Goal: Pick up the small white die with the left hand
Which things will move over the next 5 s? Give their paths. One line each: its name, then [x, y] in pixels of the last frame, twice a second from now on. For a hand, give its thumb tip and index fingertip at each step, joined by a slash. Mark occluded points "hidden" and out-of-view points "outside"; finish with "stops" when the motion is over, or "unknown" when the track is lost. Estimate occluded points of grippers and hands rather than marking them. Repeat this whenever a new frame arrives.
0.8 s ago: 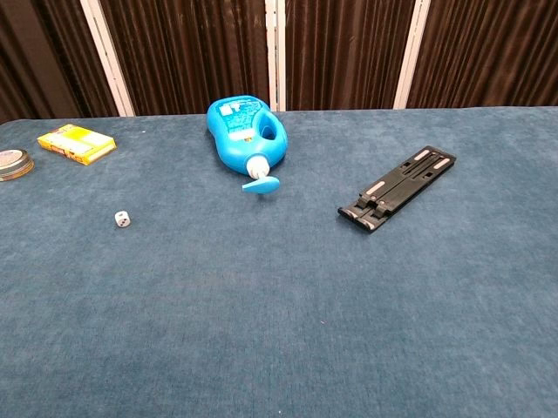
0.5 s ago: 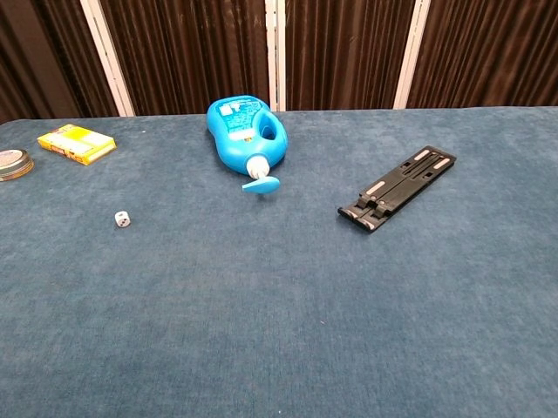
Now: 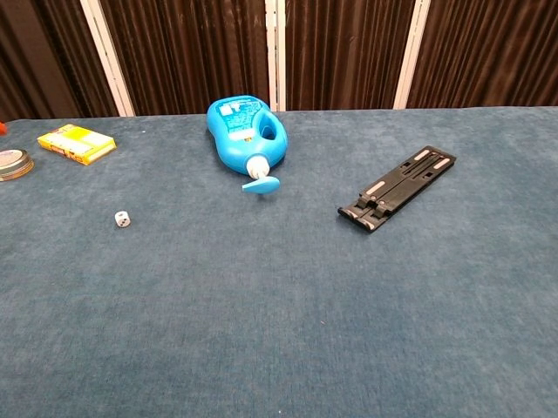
small white die: [122, 219] [122, 219] [122, 219] [122, 219] [120, 219] [126, 212] [165, 200] [206, 214] [203, 248] [199, 283] [197, 303]
left robot hand: outside [34, 209]/[88, 171] [82, 223]/[124, 198] [99, 226]/[136, 203] [107, 223]/[129, 209] [119, 214]/[133, 205] [157, 204]/[172, 193] [199, 204]/[215, 192] outside outside outside

